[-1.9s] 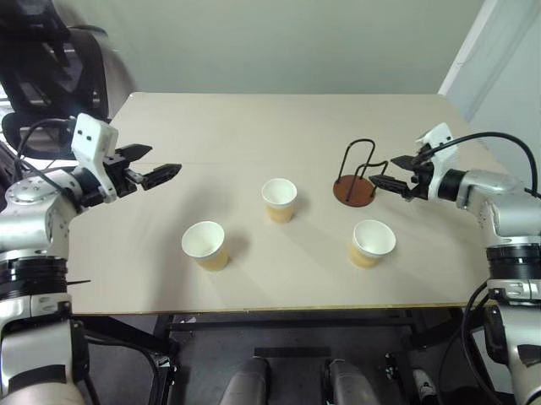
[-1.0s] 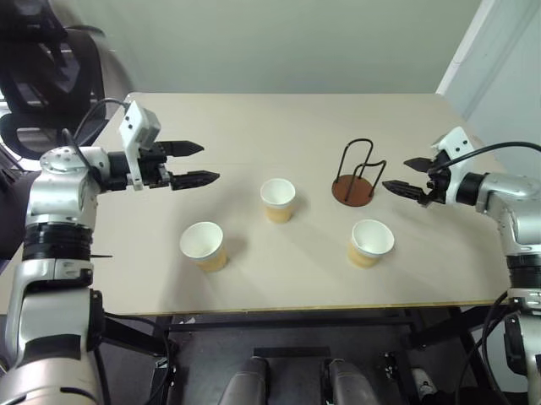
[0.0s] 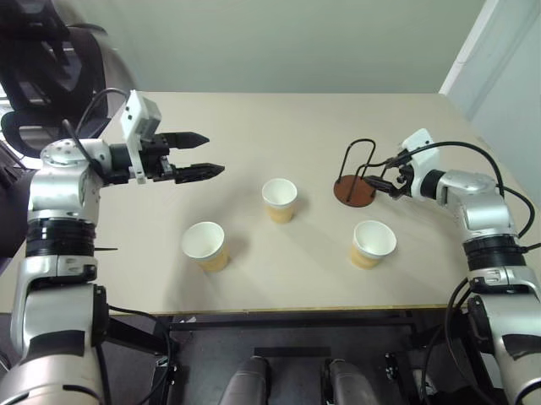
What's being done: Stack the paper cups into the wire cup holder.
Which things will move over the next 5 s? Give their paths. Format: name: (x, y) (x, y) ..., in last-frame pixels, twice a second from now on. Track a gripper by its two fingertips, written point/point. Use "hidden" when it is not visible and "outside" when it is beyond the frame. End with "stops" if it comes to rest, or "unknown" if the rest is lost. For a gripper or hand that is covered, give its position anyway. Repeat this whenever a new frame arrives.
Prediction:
wire cup holder with wooden base: (358, 175) (358, 173) (348, 177) (335, 195) (323, 201) (318, 202) stops
left gripper: (210, 140)/(225, 168) (206, 138)/(222, 166) (205, 137)/(221, 165) (205, 137)/(220, 165) (204, 137)/(219, 165) (204, 137)/(219, 166) (205, 139)/(219, 169) (205, 141)/(220, 171) (212, 139)/(226, 170) (215, 139)/(228, 170) (228, 166)/(232, 199)
right gripper: (385, 162)/(363, 177) (378, 162)/(375, 165) (368, 165)/(365, 168) (351, 181)/(350, 184) (338, 187)/(337, 191) (339, 189)/(337, 196) (352, 187)/(347, 204) (366, 184)/(358, 212) (371, 210)/(368, 245) (375, 231)/(377, 268) (371, 247)/(371, 265)

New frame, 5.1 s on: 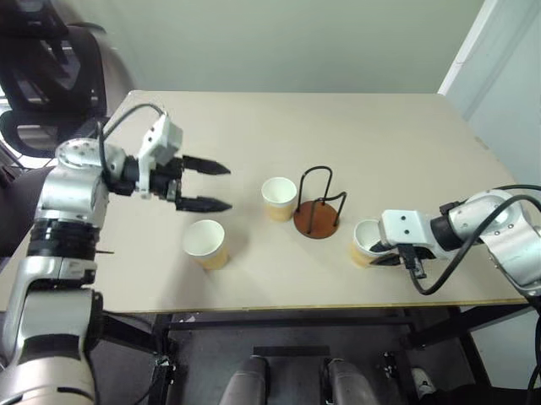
paper cup: (372, 243) (381, 205) (391, 156) (341, 149) (334, 166) (321, 202) stops
left gripper: (231, 172)/(232, 207) (231, 195)/(227, 230) (233, 202)/(227, 237) (237, 202)/(230, 236) (239, 202)/(232, 237) (239, 197)/(233, 232) (241, 179)/(237, 214) (242, 174)/(237, 210) (217, 151)/(225, 186) (212, 159)/(220, 192) (213, 159)/(221, 192)
right gripper: (369, 250)/(369, 263) (380, 212)/(376, 221) (391, 162)/(386, 172) (343, 154)/(339, 166) (336, 173)/(333, 183) (328, 161)/(334, 194) (330, 144)/(328, 187) (323, 148)/(320, 191) (280, 161)/(281, 204) (267, 172)/(271, 211) (264, 179)/(270, 218)

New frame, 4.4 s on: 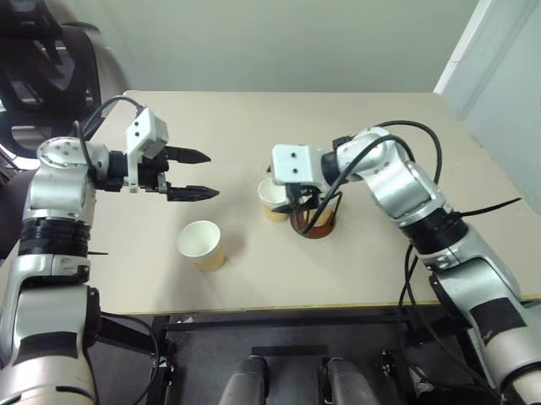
paper cup: (279, 199) (279, 199) (279, 199) (277, 199) (275, 198) (281, 188) (314, 156) (329, 150) (328, 167) (328, 173) (322, 192)
left gripper: (211, 159)/(220, 192) (213, 159)/(221, 192) (215, 159)/(223, 192) (219, 165)/(223, 200) (225, 173)/(225, 209) (228, 178)/(227, 213) stops
right gripper: (267, 170)/(271, 210) (264, 177)/(270, 217) (262, 184)/(269, 223) (265, 195)/(270, 223) (272, 208)/(274, 216) (282, 198)/(283, 206) (320, 162)/(318, 172) (339, 155)/(336, 166) (337, 172)/(337, 182) (336, 176)/(341, 186) (320, 160)/(336, 200)

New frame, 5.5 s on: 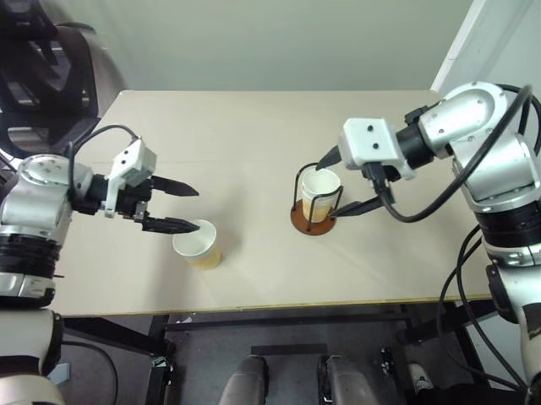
paper cup: (196, 244) (196, 244) (196, 244) (196, 244) (196, 244) (196, 244) (196, 244) (198, 243) (207, 236) (250, 194) (273, 140)
left gripper: (200, 194)/(200, 228) (189, 193)/(191, 227) (178, 193)/(182, 226) (173, 193)/(178, 226) (174, 200)/(177, 233) (175, 207)/(177, 240) (176, 205)/(177, 239) (180, 204)/(180, 239) (191, 203)/(191, 239) (194, 202)/(193, 236) (200, 201)/(199, 236)
right gripper: (315, 169)/(330, 215) (287, 183)/(302, 229) (258, 198)/(275, 242) (236, 210)/(254, 254) (219, 217)/(240, 261) (202, 224)/(226, 268) (196, 229)/(219, 268) (197, 239)/(212, 262) (208, 242)/(213, 252) (256, 203)/(258, 210) (286, 148)/(286, 157)

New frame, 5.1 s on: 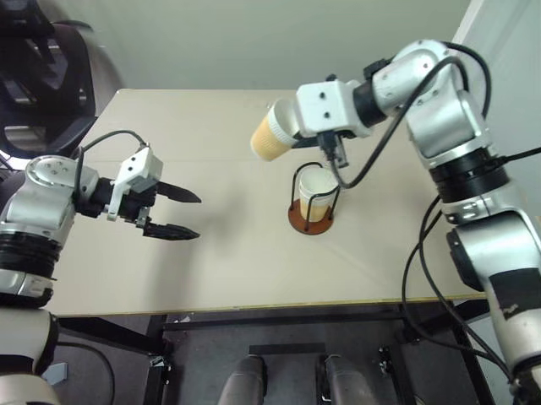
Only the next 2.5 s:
paper cup: (278, 129) (324, 153) (331, 162) (327, 172) (324, 182) (319, 185)
left gripper: (201, 201)/(200, 235) (203, 201)/(201, 235) (202, 202)/(200, 235) (202, 193)/(205, 223) (203, 183)/(209, 211) (203, 175)/(211, 202)
right gripper: (292, 138)/(292, 147) (338, 157)/(337, 166) (347, 170)/(348, 178) (361, 169)/(356, 185) (375, 168)/(364, 193) (386, 174)/(372, 201)

